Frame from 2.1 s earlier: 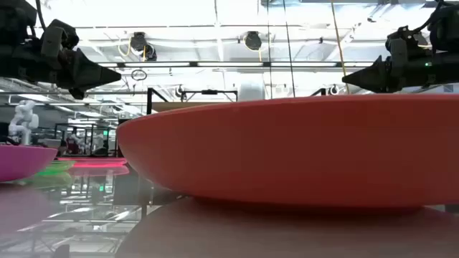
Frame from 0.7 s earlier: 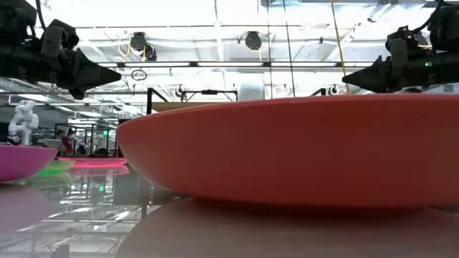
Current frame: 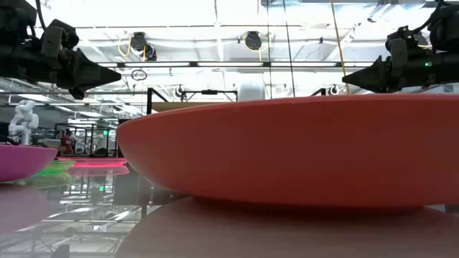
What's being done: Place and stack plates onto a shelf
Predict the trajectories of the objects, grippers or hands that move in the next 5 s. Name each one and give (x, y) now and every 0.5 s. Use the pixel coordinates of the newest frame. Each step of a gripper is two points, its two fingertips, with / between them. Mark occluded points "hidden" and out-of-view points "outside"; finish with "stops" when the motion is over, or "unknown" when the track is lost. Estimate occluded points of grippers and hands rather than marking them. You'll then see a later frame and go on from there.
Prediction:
robot's right gripper: (344, 84)/(344, 84) (344, 84)/(344, 84) (344, 84)/(344, 84) (344, 84)/(344, 84) (344, 84)/(344, 84) (344, 83)/(344, 83) (344, 68)/(344, 68) (345, 59)/(345, 59) (345, 60)/(345, 61) (344, 56)/(344, 57) (328, 55)/(327, 58)

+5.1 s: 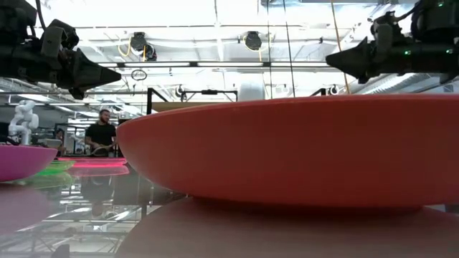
robot's right gripper: (326, 55)/(325, 58) (308, 51)/(306, 54) (278, 65)/(275, 67) (261, 71)/(259, 73) (259, 65)/(257, 66) (281, 75)/(275, 76) (320, 94)/(308, 94) (341, 133)/(322, 128) (342, 151)/(324, 143) (330, 166)/(319, 159) (314, 148)/(314, 148)

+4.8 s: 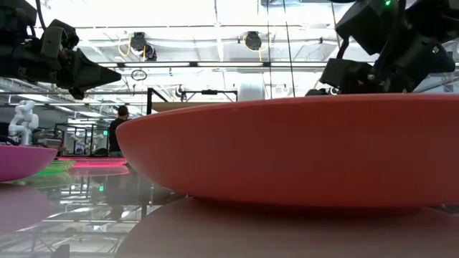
beige plate: hidden (255, 70) (265, 59) (264, 84) (264, 95) stops
robot's left gripper: (121, 78)/(121, 78) (121, 78)/(121, 77) (121, 78)/(121, 77) (121, 78)/(121, 77) (121, 78)/(121, 77) (121, 78)/(121, 77) (121, 77)/(121, 77) (122, 63)/(122, 62) (119, 37)/(119, 37) (143, 62)/(142, 60) (183, 119)/(178, 112)
robot's right gripper: (321, 160)/(320, 160) (277, 61)/(277, 61) (261, 58)/(261, 58) (261, 85)/(261, 85) (258, 96)/(259, 95) (250, 81)/(252, 77) (261, 5)/(262, 8) outside stops

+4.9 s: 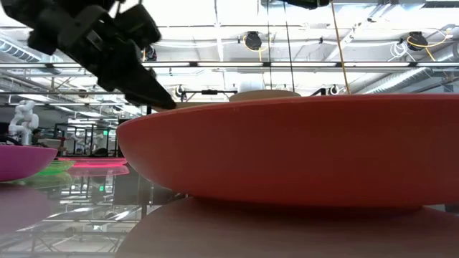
red plate: (307, 150) (307, 150) (261, 84) (234, 135) (247, 93) (260, 51) (264, 65) (266, 83) (266, 90) stops
robot's left gripper: (176, 108)/(170, 101) (206, 147)/(203, 135) (208, 174)/(206, 166) (227, 126)/(227, 126) (222, 34)/(222, 33) (235, 38)/(236, 37) (245, 73)/(245, 72) (242, 76)/(246, 73) (234, 33)/(237, 28) outside outside

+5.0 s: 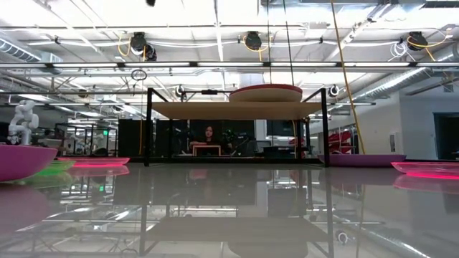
purple plate: (362, 160) (362, 160) (362, 160) (362, 160) (362, 160) (362, 160) (354, 134) (345, 109) (317, 95) (283, 83) (263, 79)
robot's left gripper: outside (160, 11)/(159, 3) (160, 24)/(159, 16) (161, 25)/(160, 17) stops
robot's right gripper: outside outside (336, 44)/(335, 46) (357, 113)/(359, 109) (367, 149)/(369, 143) (374, 159)/(375, 155) (365, 152)/(365, 152) (337, 98)/(337, 98) (293, 44)/(293, 44) (260, 74)/(260, 74) (270, 78)/(270, 78)

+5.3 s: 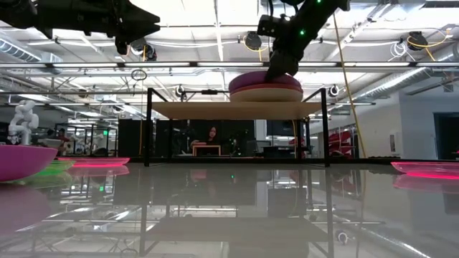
magenta plate: (9, 163) (9, 163) (9, 163) (9, 163) (5, 149) (11, 139) (14, 161) (16, 157) (77, 106) (181, 30) (248, 4)
robot's left gripper: (161, 28)/(161, 20) (161, 29)/(161, 20) (163, 55)/(161, 45) (81, 129)/(75, 118) (35, 163)/(17, 156) (51, 159)/(36, 152) (76, 135)/(60, 129) (59, 177)/(41, 175) (109, 123)/(108, 123) (213, 23)/(213, 23) (221, 30)/(221, 29)
robot's right gripper: (268, 78)/(269, 75) (267, 47)/(270, 44) outside outside outside outside outside outside outside outside outside

